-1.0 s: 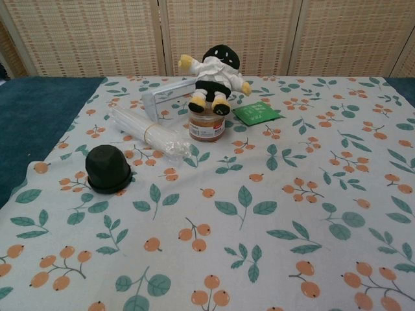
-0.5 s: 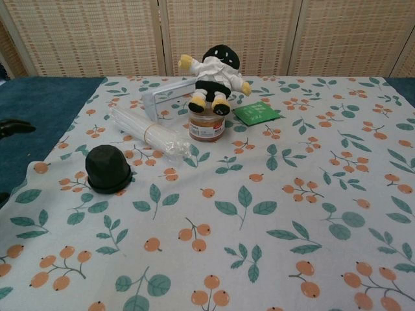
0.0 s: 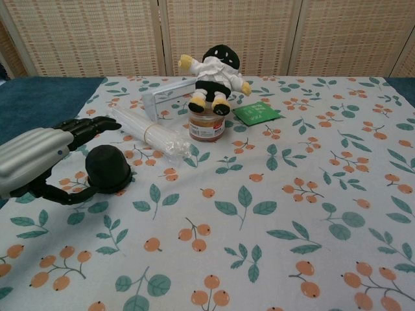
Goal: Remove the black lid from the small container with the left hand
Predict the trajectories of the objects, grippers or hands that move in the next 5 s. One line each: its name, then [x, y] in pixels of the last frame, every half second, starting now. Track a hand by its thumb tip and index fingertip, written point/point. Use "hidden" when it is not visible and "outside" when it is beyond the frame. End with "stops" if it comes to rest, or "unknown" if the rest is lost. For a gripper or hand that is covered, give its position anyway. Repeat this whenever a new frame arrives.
black dome-shaped lid: [107, 167] [107, 167] [108, 166] [107, 163] [100, 151] [66, 97] [58, 96] [56, 97] [99, 154] [102, 168] [105, 179]
black round container base: [110, 178] [110, 177] [110, 176] [110, 173] [106, 160] [73, 92] [60, 82] [70, 109] [101, 163] [104, 179] [107, 188]
left five-fingered robot hand: [97, 189]/[121, 126] [105, 197]/[130, 141] [107, 198]/[130, 145] [107, 191]/[127, 140] [106, 175]/[117, 126] [59, 88]/[65, 110] [42, 75]/[83, 111] [64, 116]/[67, 70] [98, 180]/[123, 130] [101, 196]/[127, 143] [100, 218]/[130, 160]

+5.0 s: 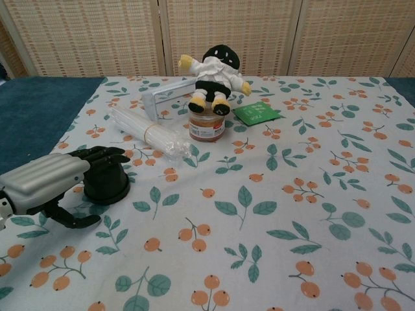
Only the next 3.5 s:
black dome-shaped lid: [105, 179] [104, 178] [104, 178] [103, 177] [90, 161] [59, 152] [47, 168] [49, 168]
left five-fingered robot hand: [100, 218]/[130, 160] [95, 192]/[125, 126] [95, 196]/[124, 154] [93, 194]/[121, 158] [80, 175]/[107, 141] [48, 167]/[75, 125] [30, 178]/[56, 122] [26, 170]/[45, 108]

